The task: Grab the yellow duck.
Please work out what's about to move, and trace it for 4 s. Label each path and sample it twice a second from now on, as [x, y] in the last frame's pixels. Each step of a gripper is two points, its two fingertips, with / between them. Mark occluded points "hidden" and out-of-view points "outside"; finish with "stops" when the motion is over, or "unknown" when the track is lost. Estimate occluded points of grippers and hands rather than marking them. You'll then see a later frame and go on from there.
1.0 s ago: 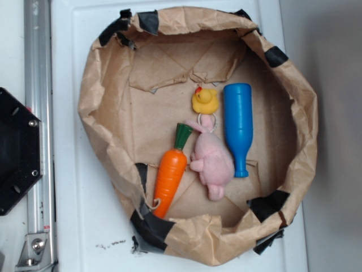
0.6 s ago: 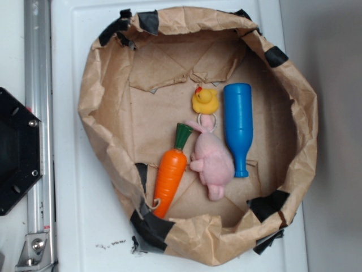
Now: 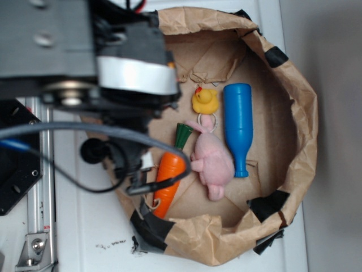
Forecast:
black robot gripper: [144, 163]/[135, 85] [185, 132]/[171, 67] [204, 104]/[181, 47] [198, 107]/[176, 50] [169, 121]/[150, 65] [193, 118]/[175, 66] [210, 122]/[198, 79] [212, 114]/[205, 87] [218, 113]/[211, 80]

